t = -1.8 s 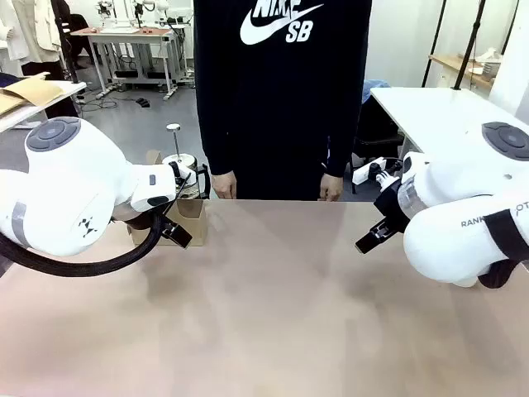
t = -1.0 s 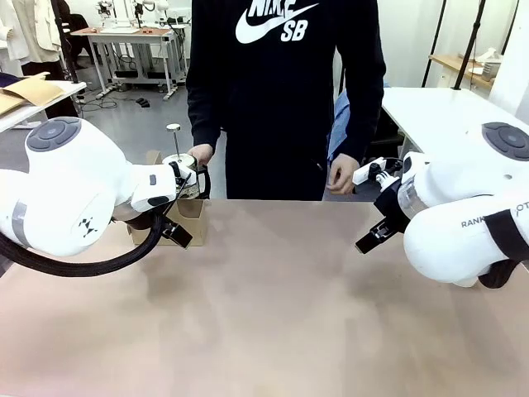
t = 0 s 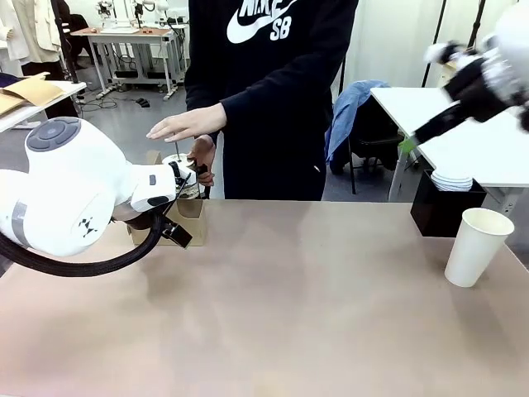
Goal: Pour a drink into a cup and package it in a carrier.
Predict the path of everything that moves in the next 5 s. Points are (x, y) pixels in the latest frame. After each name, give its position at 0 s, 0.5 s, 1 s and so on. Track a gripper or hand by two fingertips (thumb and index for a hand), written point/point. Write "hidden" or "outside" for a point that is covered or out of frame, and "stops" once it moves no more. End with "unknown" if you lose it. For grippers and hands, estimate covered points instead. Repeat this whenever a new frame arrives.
glass French press: (184, 177) (184, 177) (184, 177) (184, 177) (184, 177) (184, 177) (184, 177) (184, 177) (184, 177) (184, 176) (187, 164)
white paper cup: (476, 247) (476, 247) (476, 247) (476, 247) (476, 247) (476, 247) (475, 246) (468, 244) (466, 244) (462, 244) (460, 245)
hand on the left: (190, 158)/(201, 175) (191, 157)/(201, 175) (191, 157)/(201, 175) (191, 158)/(201, 175) (191, 158)/(201, 175) (191, 158)/(201, 175) (192, 159)/(201, 175) (192, 159)/(201, 175) (192, 159)/(201, 175) (192, 158)/(199, 173) (192, 143)/(190, 157)
hand on the right: (165, 140)/(147, 136) (166, 141)/(145, 135) (171, 122)/(146, 138) (173, 118)/(148, 143) (174, 124)/(152, 149) (173, 122)/(153, 149) (174, 126)/(158, 152) (175, 131)/(160, 154) (174, 135)/(160, 155) (172, 134)/(160, 156) (179, 117)/(166, 136)
robot's right gripper: (425, 138)/(403, 147) outside outside outside (527, 225)/outside (517, 229)/(522, 251) (493, 231)/(495, 251) (475, 230)/(476, 249) (463, 231)/(464, 250) (450, 230)/(452, 249) (444, 231)/(447, 250)

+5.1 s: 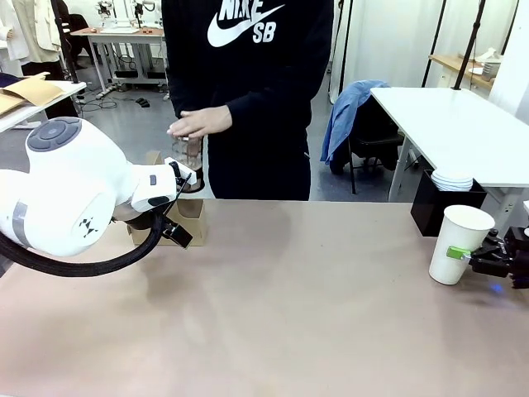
glass French press: (188, 161) (198, 118) (201, 127) (227, 118) (272, 113) (303, 127) (304, 131) (303, 131) (308, 128) (311, 127) (314, 130)
white paper cup: (460, 245) (458, 244) (460, 226) (398, 170) (348, 170) (337, 179) stops
hand on the left: (193, 140)/(188, 153) (192, 84)/(182, 101) (193, 92)/(184, 108) (217, 84)/(210, 104) (261, 81)/(257, 99) (295, 96)/(295, 108) (308, 96)/(307, 110) (317, 97)/(314, 111) (322, 96)/(318, 110) (327, 96)/(323, 110) (315, 93)/(307, 113)
hand on the right: (181, 113)/(168, 131) (190, 67)/(181, 80) (195, 75)/(184, 86) (225, 69)/(215, 74) (277, 64)/(274, 70) (308, 84)/(328, 99) (317, 96)/(338, 108) (322, 103)/(344, 117) (327, 103)/(347, 121) (331, 104)/(350, 122) (316, 93)/(340, 104)
robot's right gripper: (442, 232)/(444, 248) (441, 232)/(444, 248) (446, 219)/(444, 233) (390, 160)/(379, 172) (341, 161)/(326, 170) (333, 171)/(319, 180) stops

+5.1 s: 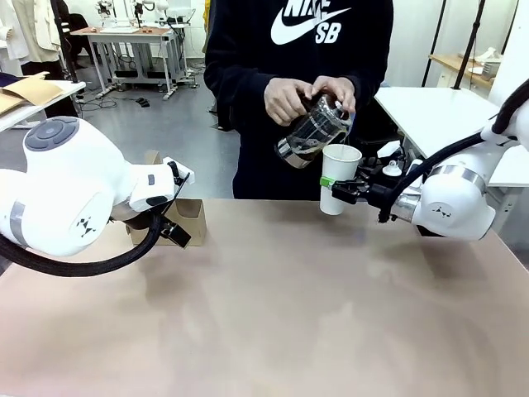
glass French press: (314, 131) (289, 129) (203, 157) (177, 176) (172, 179) stops
white plastic lid: hidden hidden hidden hidden hidden hidden hidden hidden (358, 131) (353, 137) (346, 147)
hand on the left: (312, 92)/(304, 113) (274, 97)/(270, 117) (198, 121)/(192, 137) (178, 146)/(181, 159) (180, 161)/(183, 172) (211, 195)/(206, 202) (246, 191)/(242, 201) (276, 184)/(277, 210) (307, 177)/(312, 220) (320, 173)/(325, 220) (322, 172)/(323, 215)
hand on the right: (313, 90)/(338, 101) (277, 88)/(290, 91) (197, 115)/(190, 123) (174, 134)/(167, 147) (204, 145)/(198, 156) (334, 171)/(339, 181) (396, 147)/(410, 156) (375, 140)/(387, 151) (354, 133)/(365, 145) (339, 135)/(347, 148) (328, 143)/(332, 157)

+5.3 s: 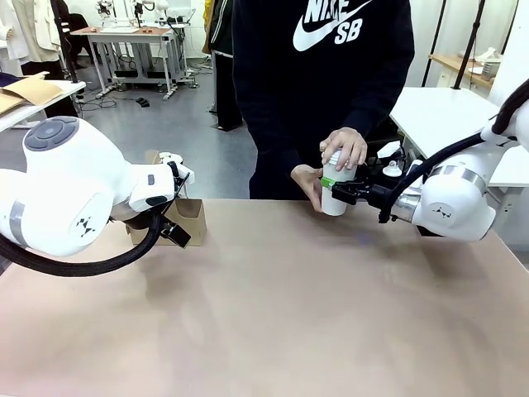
glass French press: (172, 179) (172, 179) (172, 179) (172, 179) (172, 179) (201, 172) (293, 152) (374, 130) (410, 101) hidden hidden
white paper cup: (338, 179) (338, 179) (338, 179) (338, 179) (339, 179) (341, 159) (347, 106) (354, 80) stops
white plastic lid: (341, 152) (341, 152) (341, 152) (341, 152) (341, 152) (344, 129) (351, 64) (358, 31) stops
hand on the left: (323, 171)/(322, 212) (280, 179)/(280, 207) (237, 186)/(237, 202) (199, 188)/(200, 194) (180, 166)/(186, 175) (198, 143)/(198, 154) (283, 127)/(280, 140) (361, 119)/(361, 131) (397, 99)/(393, 110) outside outside
hand on the right: (322, 148)/(323, 162) (319, 161)/(321, 172) (316, 173)/(318, 181) (314, 184)/(317, 189) (315, 188)/(318, 194) (315, 190)/(318, 197) outside outside outside outside outside
robot's left gripper: (187, 246)/(160, 227) (187, 246)/(160, 227) (187, 246)/(160, 227) (187, 246)/(160, 227) (187, 246)/(160, 227) (187, 246)/(160, 227) (187, 245)/(160, 227) (187, 245)/(160, 227) (187, 245)/(160, 227) (186, 243)/(159, 225) (165, 192)/(132, 178)
robot's right gripper: (335, 171)/(322, 180) (335, 171)/(321, 181) (334, 171)/(321, 181) (334, 171)/(321, 181) (334, 171)/(321, 181) (337, 154)/(323, 163) (338, 99)/(326, 107) (346, 65)/(336, 73) (344, 71)/(333, 79) stops

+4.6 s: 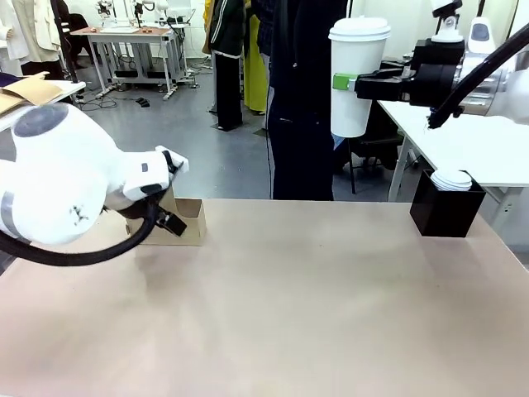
cardboard cup carrier: (166, 213) (166, 213) (166, 213) (166, 213) (166, 213) (166, 213) (166, 214) (172, 206) (199, 195) (236, 230) (256, 265)
white lidded cup: hidden (142, 203) (142, 203) (142, 203) (142, 203) (142, 203) (142, 202) (148, 193) (172, 183) (208, 215) (229, 249)
hand on the left: outside outside outside outside outside (395, 122)/(382, 133) (385, 135)/(371, 141) (377, 146)/(363, 148) stops
robot's left gripper: (184, 238)/(157, 220) (160, 179)/(126, 167) (173, 159)/(138, 153) (185, 160)/(149, 155) (165, 170)/(160, 169) (164, 169)/(162, 169) (163, 170)/(162, 169) (165, 166)/(164, 166) (190, 142)/(189, 142) (248, 179)/(247, 179) (261, 207)/(260, 207)

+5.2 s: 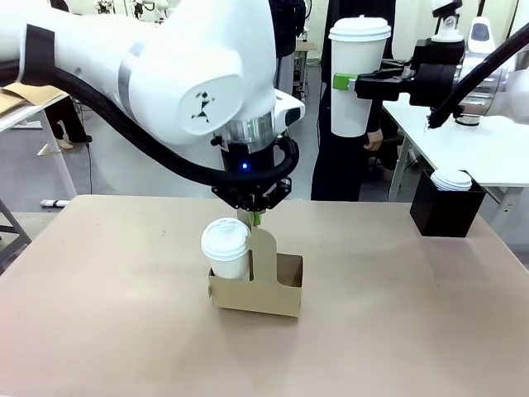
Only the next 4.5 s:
white paper cup: (355, 79) (355, 79) (355, 79) (351, 100) (340, 162) (334, 176) (324, 192) (303, 214) (292, 229) (286, 240)
white plastic lid: (360, 29) (360, 29) (360, 29) (355, 53) (342, 122) (336, 137) (326, 155) (305, 177) (293, 193) (287, 204)
hand on the left: (379, 146)/(365, 148) (379, 146)/(364, 148) (379, 146)/(364, 148) (377, 144)/(365, 147) outside outside (289, 138)/(284, 142) (255, 141)/(251, 146) (255, 147)/(252, 151) (249, 162)/(246, 168)
hand on the right: outside outside outside outside outside outside (349, 128)/(347, 134) (328, 140)/(327, 145) (325, 159)/(326, 165) (342, 168)/(346, 174)
robot's left gripper: (260, 218)/(259, 218) (261, 224)/(259, 224) (265, 223)/(254, 222) (272, 203)/(243, 203) (232, 185)/(199, 175) (220, 204)/(195, 186) (205, 211)/(183, 193) (153, 232)/(146, 214) (148, 234)/(141, 216) (148, 234)/(141, 216)
robot's right gripper: (344, 70)/(334, 78) (344, 70)/(334, 78) (344, 70)/(334, 78) (337, 94)/(333, 103) (320, 154)/(329, 170) (309, 177)/(320, 194) (303, 182)/(314, 200) (284, 202)/(293, 222) (272, 215)/(280, 236) (266, 229)/(274, 249)

